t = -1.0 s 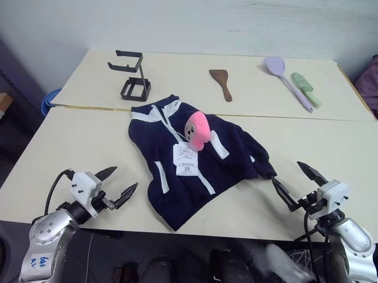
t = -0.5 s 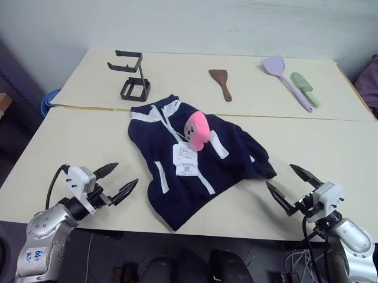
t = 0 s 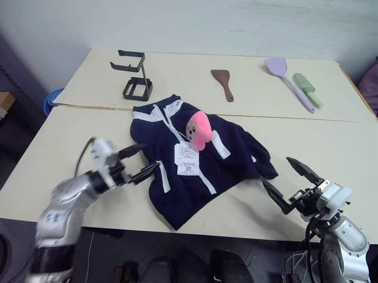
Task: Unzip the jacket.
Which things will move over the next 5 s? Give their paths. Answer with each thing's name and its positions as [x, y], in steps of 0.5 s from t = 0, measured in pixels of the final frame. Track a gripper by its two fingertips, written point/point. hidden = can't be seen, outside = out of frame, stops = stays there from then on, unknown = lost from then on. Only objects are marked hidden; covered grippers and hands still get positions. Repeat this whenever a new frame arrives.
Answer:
pink plush toy: [198, 130] [208, 130] [156, 110] [53, 138] [66, 146] [61, 145] [64, 146] [68, 145] stops
navy jacket with white trim: [194, 157] [200, 157] [194, 156] [200, 156] [200, 156] [197, 156] [204, 155] [221, 174] [242, 177] [237, 178] [241, 179]
white paper zipper tags: [186, 159] [190, 159] [185, 159] [192, 159] [192, 159] [190, 159] [198, 161] [233, 176] [266, 176] stops
left gripper: [145, 145]/[159, 163] [203, 123]/[213, 136] [153, 110]/[163, 125] [44, 134]/[71, 155] [43, 121]/[69, 126] [125, 134]/[137, 158] [164, 143]/[161, 155] [180, 190]/[178, 196] [209, 199]/[210, 208] [180, 152]/[185, 180] [196, 153]/[201, 179]
right gripper: [261, 179]/[286, 157] [253, 184]/[278, 163] [233, 187]/[252, 157] [211, 207]/[219, 171] [214, 218]/[217, 183] [189, 212]/[196, 185] [206, 197]/[208, 192] [258, 207]/[259, 202] [294, 198]/[295, 193] [292, 195]/[307, 164] [242, 177]/[250, 159]

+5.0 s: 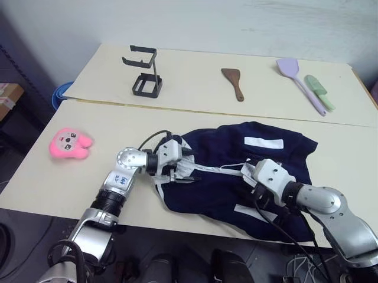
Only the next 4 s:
pink plush toy: [70, 144] [71, 144] [73, 144] [73, 144] [73, 144] [73, 144] [72, 145] [68, 151] [64, 153]
white paper zipper tags: [265, 176] [269, 174] [274, 172] [271, 178] [280, 175] [313, 168] [350, 168] [353, 178] [352, 183]
left gripper: [196, 153]/[201, 179] [196, 155]/[198, 181] [197, 155]/[197, 180] [197, 155]/[197, 180] [197, 155]/[197, 180] [197, 155]/[197, 181] [195, 157]/[196, 182] [190, 165]/[192, 190] [180, 171]/[185, 196]
right gripper: [242, 177]/[250, 159] [255, 172]/[259, 164] [262, 173]/[264, 167] [254, 180]/[264, 166] [258, 169]/[274, 160] [294, 162]/[301, 157] [329, 159]/[331, 156] [338, 177]/[347, 170] [338, 198]/[358, 183]

